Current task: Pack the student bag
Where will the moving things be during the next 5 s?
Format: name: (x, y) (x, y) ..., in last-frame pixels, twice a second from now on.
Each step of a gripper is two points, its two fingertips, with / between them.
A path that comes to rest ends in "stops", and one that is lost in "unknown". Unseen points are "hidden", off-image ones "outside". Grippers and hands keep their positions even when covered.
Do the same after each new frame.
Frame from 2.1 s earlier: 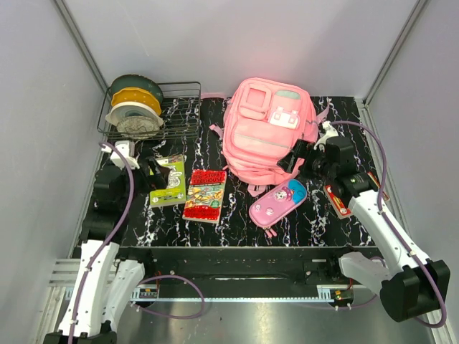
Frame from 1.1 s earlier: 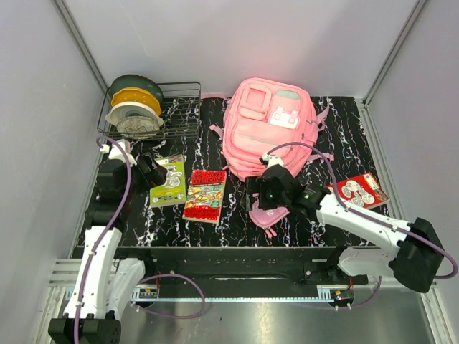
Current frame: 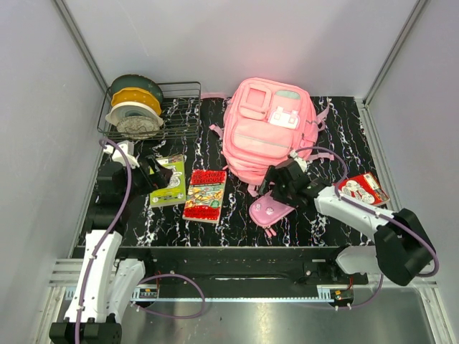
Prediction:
red Storey Treehouse book: (205, 196) (205, 196) (205, 196) (205, 196) (205, 196) (200, 196) (192, 196) stops
robot's left gripper: (149, 177)/(171, 171) (150, 177)/(172, 171) (162, 176)/(183, 174) (209, 191)/(229, 194) (231, 199)/(250, 200) (218, 198)/(238, 198) (211, 181)/(232, 182) (210, 181)/(231, 183) (210, 176)/(232, 178) (229, 151)/(249, 153) (235, 159)/(253, 160)
robot's right gripper: (259, 192)/(279, 200) (234, 203)/(255, 206) (236, 200)/(257, 204) (269, 186)/(291, 193) (283, 180)/(306, 189) (274, 185)/(296, 194) (274, 164)/(293, 176) (277, 161)/(287, 169) (286, 162)/(286, 162) (305, 156)/(313, 162) (285, 161)/(297, 171)

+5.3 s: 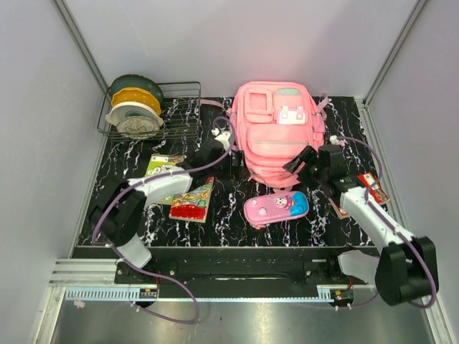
pink backpack: (276, 134) (276, 134) (276, 134) (275, 133) (275, 133) (275, 136) (276, 139) (278, 143) (272, 141) (267, 140) (265, 142)
robot's left gripper: (231, 171)/(250, 174) (243, 176)/(261, 184) (246, 176)/(263, 184) (247, 177)/(258, 183) (250, 178)/(250, 178) (239, 170)/(239, 170) (231, 162)/(231, 162) (222, 150)/(230, 152) (217, 145)/(237, 151) (255, 143)/(272, 162) (273, 149)/(284, 173)
robot's right gripper: (285, 167)/(297, 177) (286, 153)/(300, 166) (286, 160)/(296, 170) (291, 164)/(291, 164) (293, 162)/(293, 162) (297, 158)/(297, 158) (302, 159)/(302, 159) (304, 158)/(304, 158) (295, 148)/(295, 148) (290, 145)/(290, 145) (290, 144)/(290, 144)

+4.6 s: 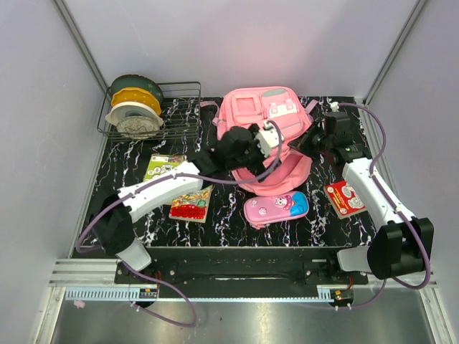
pink backpack: (266, 140) (265, 143) (265, 145) (258, 140) (254, 141) (250, 142) stops
robot's left gripper: (262, 146)/(276, 168) (272, 143)/(284, 167) (277, 149)/(278, 150) (266, 134)/(268, 135) (256, 129)/(257, 130) (256, 142)/(257, 144) (257, 145)/(269, 158) (313, 132)/(322, 151) (319, 151)/(329, 167) (312, 160)/(322, 175) (314, 155)/(324, 171)
robot's right gripper: (290, 145)/(290, 145) (291, 143)/(291, 143) (292, 144)/(292, 144) (292, 137)/(309, 150) (348, 172)/(359, 194) (356, 186)/(365, 209) (357, 190)/(366, 212) (358, 193)/(367, 215) (356, 191)/(365, 212) (356, 199)/(361, 210) (357, 202)/(358, 205)

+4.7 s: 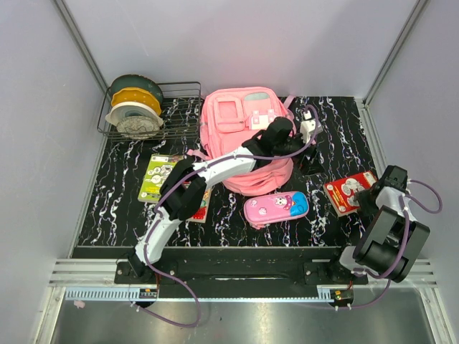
red book with white cartoon bubbles: (354, 193) (352, 184) (339, 181) (329, 183) (323, 183) (323, 183) (323, 183) (322, 183) (324, 180) (332, 175) (339, 170)
robot's left gripper: (315, 154)/(325, 170) (312, 156)/(322, 172) (307, 152)/(318, 168) (314, 137)/(325, 154) (305, 155)/(318, 167) (305, 160)/(318, 171) (304, 168)/(316, 177) (308, 173)/(318, 182) (308, 174)/(318, 181) (307, 176)/(318, 183) (284, 124)/(300, 137)
robot's right gripper: (356, 201)/(359, 209) (356, 198)/(356, 198) (344, 194)/(344, 194) (332, 194)/(332, 194) (331, 183)/(341, 197) (334, 187)/(345, 203) (333, 187)/(343, 204) (329, 177)/(336, 193) (328, 184)/(332, 192) (338, 184)/(338, 184) (347, 172)/(347, 172)

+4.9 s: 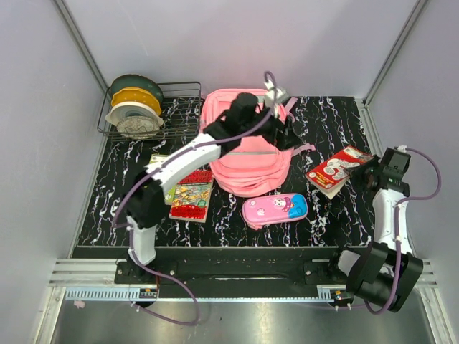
red book with white cartoon bubbles: (339, 170) (338, 168) (336, 166) (335, 166) (334, 166) (332, 166) (318, 166) (290, 167) (273, 161) (260, 152) (248, 143)
robot's left gripper: (288, 130)/(302, 143) (239, 162)/(259, 171) (246, 154)/(258, 174) (250, 172)/(256, 188) (250, 177)/(252, 182) (251, 180)/(251, 180) (250, 136)/(250, 136) (248, 129)/(248, 129) (248, 127)/(248, 127) (249, 126)/(249, 126) (252, 131)/(252, 131)
robot's right gripper: (347, 172)/(347, 172) (344, 167)/(344, 167) (343, 167)/(343, 167) (343, 167)/(343, 167) (342, 167)/(342, 167) (340, 168)/(340, 168) (329, 167)/(329, 167) (301, 163)/(301, 163) (272, 164)/(272, 164) (259, 154)/(259, 154) (255, 140)/(255, 141)

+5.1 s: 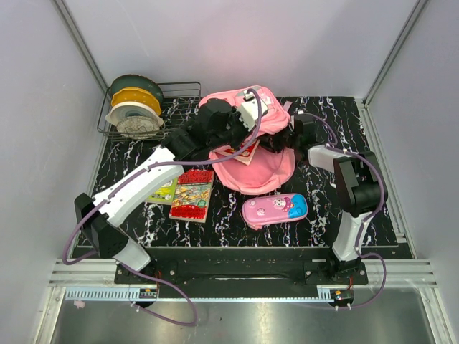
pink backpack: (249, 140) (250, 142) (249, 145) (248, 147) (248, 147) (246, 143) (246, 145) (250, 146) (259, 141) (266, 141) (268, 140)
red book with white cartoon bubbles: (245, 140) (243, 141) (242, 141) (241, 143) (240, 143) (238, 138) (240, 141) (245, 144) (256, 138) (265, 136) (266, 136)
robot's left gripper: (252, 131)/(252, 131) (252, 133)/(252, 133) (253, 139)/(253, 139) (254, 140)/(254, 140) (252, 140)/(252, 140) (245, 135)/(245, 135) (244, 136)/(244, 136) (244, 136)/(244, 136) (258, 134)/(258, 134) (264, 127)/(264, 127) (260, 129)/(262, 130)
robot's right gripper: (253, 137)/(255, 142) (254, 145)/(261, 157) (251, 154)/(258, 165) (240, 156)/(245, 166) (246, 161)/(246, 161) (251, 148)/(251, 148) (247, 154)/(249, 156) (254, 150)/(261, 157) (270, 154)/(281, 163) (270, 162)/(280, 168) (274, 163)/(283, 168)

